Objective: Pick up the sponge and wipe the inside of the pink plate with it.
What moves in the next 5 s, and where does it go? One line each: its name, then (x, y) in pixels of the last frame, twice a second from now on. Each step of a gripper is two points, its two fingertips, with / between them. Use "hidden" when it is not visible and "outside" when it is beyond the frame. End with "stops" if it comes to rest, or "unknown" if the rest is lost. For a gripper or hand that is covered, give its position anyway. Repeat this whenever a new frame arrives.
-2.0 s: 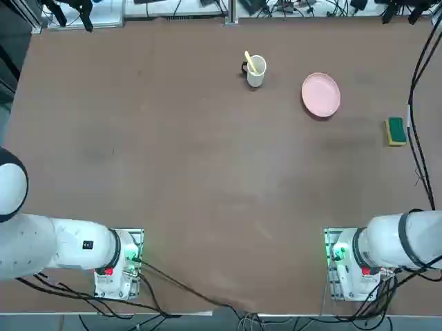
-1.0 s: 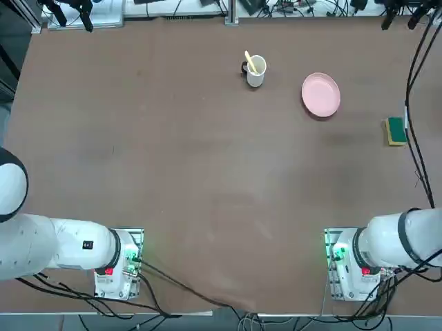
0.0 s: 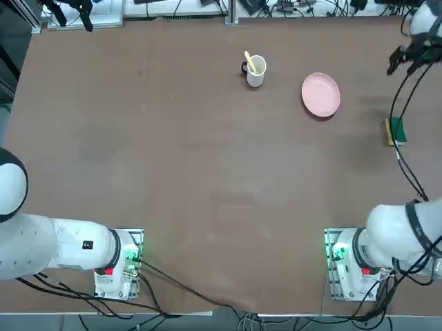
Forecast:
green and yellow sponge: (396, 131) (396, 131) (396, 131) (396, 131) (396, 131) (396, 131) (396, 131) (396, 131) (396, 130) (396, 127) (391, 104)
right gripper: (389, 74)/(410, 74) (387, 98)/(405, 99) (385, 114)/(403, 116) (389, 118)/(407, 120) (389, 123)/(407, 126) (387, 126)/(405, 129) (387, 127)/(404, 130) (387, 128)/(402, 130) (388, 129)/(400, 130) (389, 126)/(399, 128) (384, 104)/(394, 105)

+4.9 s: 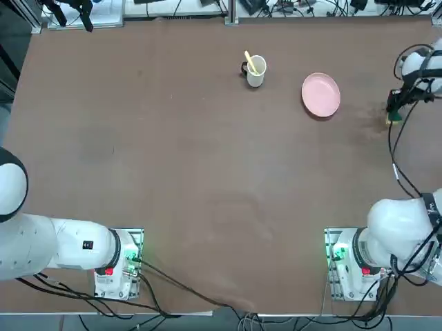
green and yellow sponge: (394, 112) (383, 82) (349, 80) (322, 81) (319, 92) (319, 98) (322, 103) (328, 102) (331, 99) (328, 94) (321, 90)
right gripper: (387, 111)/(397, 112) (375, 82)/(385, 83) (342, 79)/(351, 80) (317, 80)/(325, 81) (314, 90)/(322, 91) (315, 96)/(323, 97) (317, 100)/(325, 101) (323, 99)/(332, 101) (326, 96)/(335, 98) (323, 91)/(331, 93) (317, 88)/(325, 89)

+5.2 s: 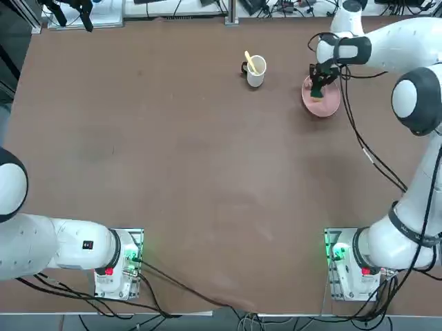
green and yellow sponge: (317, 88) (311, 90) (314, 96) (317, 101) (324, 102) (327, 99) (324, 94) (322, 88) (318, 90) (315, 92) (311, 94)
right gripper: (312, 87)/(320, 88) (307, 89)/(315, 90) (309, 94)/(317, 95) (312, 98)/(321, 100) (319, 100)/(328, 102) (322, 97)/(330, 99) (320, 92)/(328, 93) (318, 86)/(326, 88) (314, 88)/(322, 90) (310, 90)/(319, 92) (307, 92)/(315, 94)

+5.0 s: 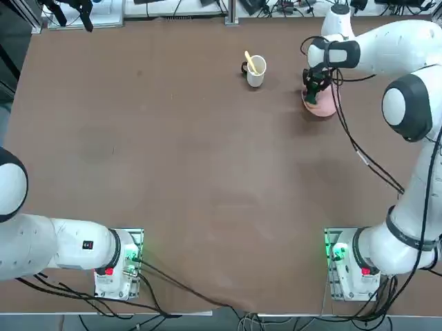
green and yellow sponge: (311, 94) (319, 99) (327, 103) (330, 97) (333, 89) (347, 80) (379, 81) (393, 95) (400, 111) (402, 119) (398, 119)
right gripper: (307, 92)/(315, 94) (314, 97)/(323, 99) (322, 101)/(330, 103) (325, 95)/(334, 96) (329, 87)/(337, 89) (342, 78)/(351, 79) (372, 80)/(382, 81) (386, 93)/(396, 95) (392, 109)/(403, 111) (394, 116)/(406, 117) (391, 113)/(405, 113)

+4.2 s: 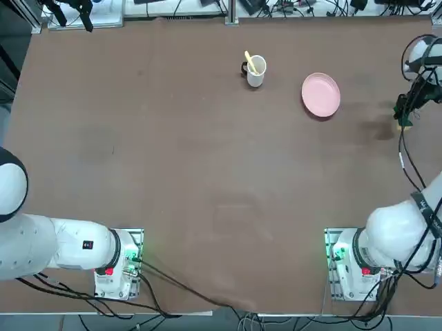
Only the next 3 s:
green and yellow sponge: (403, 119) (400, 119) (396, 119) stops
right gripper: (396, 117)/(406, 119) (393, 114)/(405, 115) (390, 111)/(404, 111) (388, 85)/(406, 84) (389, 36)/(410, 34) (384, 10)/(409, 6) outside

